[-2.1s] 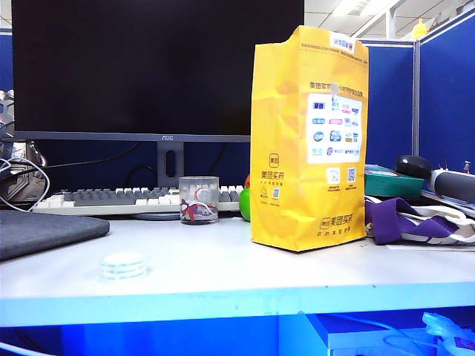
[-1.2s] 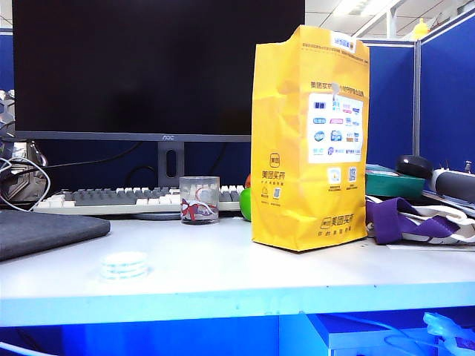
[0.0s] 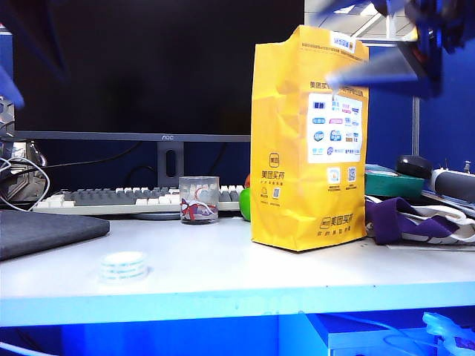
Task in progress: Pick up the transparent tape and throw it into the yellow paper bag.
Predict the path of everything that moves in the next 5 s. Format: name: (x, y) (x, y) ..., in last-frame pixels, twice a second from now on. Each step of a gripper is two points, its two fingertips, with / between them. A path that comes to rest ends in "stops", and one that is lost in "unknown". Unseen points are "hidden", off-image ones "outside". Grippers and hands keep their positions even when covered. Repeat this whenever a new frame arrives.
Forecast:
transparent tape roll: (123, 266) (123, 266) (123, 266) (123, 266) (121, 266) (129, 251) (157, 200) hidden hidden hidden hidden
left gripper: (22, 106)/(66, 79) (70, 196)/(111, 182) (92, 242)/(136, 254) (101, 249)/(146, 260) (102, 272)/(143, 284) (116, 253)/(143, 263) (144, 199)/(171, 203) outside outside outside outside
right gripper: (313, 18)/(327, 80) (315, 107)/(353, 139) (318, 129)/(358, 152) (331, 166)/(370, 175) (322, 159)/(361, 170) (318, 154)/(358, 165) (308, 129)/(347, 141) (284, 36)/(323, 55) outside outside outside

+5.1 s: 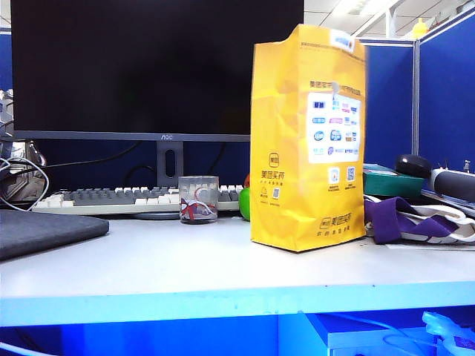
right gripper: outside outside outside outside (398, 3)/(450, 19) (392, 8)/(447, 30) (397, 15)/(452, 37) (410, 40)/(465, 62) (443, 64)/(472, 85) (470, 72)/(474, 93) outside

